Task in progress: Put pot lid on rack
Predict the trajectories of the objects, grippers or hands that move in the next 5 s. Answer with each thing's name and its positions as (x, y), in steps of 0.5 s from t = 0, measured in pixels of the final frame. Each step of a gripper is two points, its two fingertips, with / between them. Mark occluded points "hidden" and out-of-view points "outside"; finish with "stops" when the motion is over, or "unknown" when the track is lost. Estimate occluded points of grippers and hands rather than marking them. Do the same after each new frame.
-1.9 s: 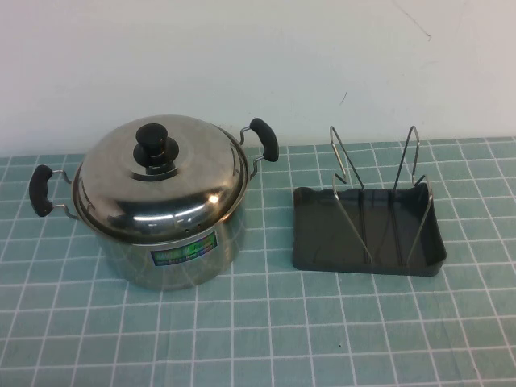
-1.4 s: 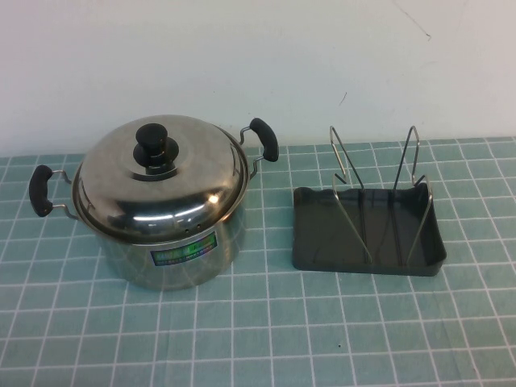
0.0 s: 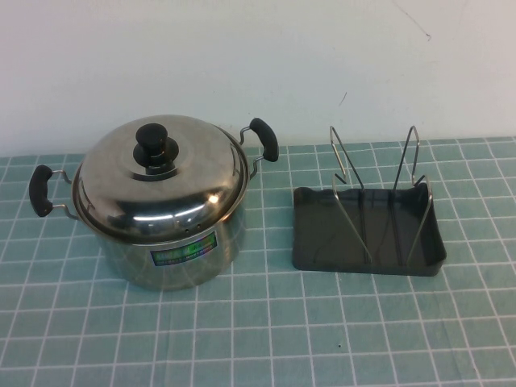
steel pot lid with black knob: (160, 177) (160, 177) (160, 177) (160, 177) (160, 177) (172, 160) (294, 124) (391, 108) (419, 102) (448, 105) (438, 108)
left gripper: outside outside outside (94, 85)/(156, 106) (124, 108)/(166, 124) (152, 107)/(179, 117) (261, 54)/(295, 73) (356, 22)/(394, 50) (360, 27)/(398, 49) (328, 24)/(378, 40) (244, 26)/(297, 45)
right gripper: outside outside outside outside outside outside outside outside outside (468, 101)/(478, 87) (433, 74)/(443, 66)

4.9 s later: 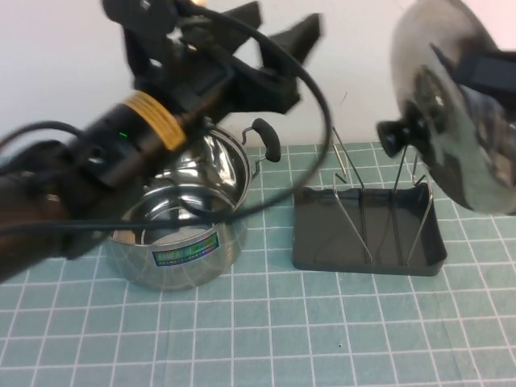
steel pot lid with black knob: (456, 105) (366, 120) (367, 143) (380, 157) (379, 161) stops
left gripper: (256, 10)/(315, 23) (198, 90)/(225, 133) (194, 96)/(223, 135) (186, 106)/(217, 144) (140, 138)/(171, 179) outside outside outside outside outside outside
right gripper: (456, 72)/(466, 64) (343, 81)/(353, 73) (339, 110)/(349, 104) (373, 97)/(382, 89) (418, 45)/(423, 35) outside outside outside outside outside outside

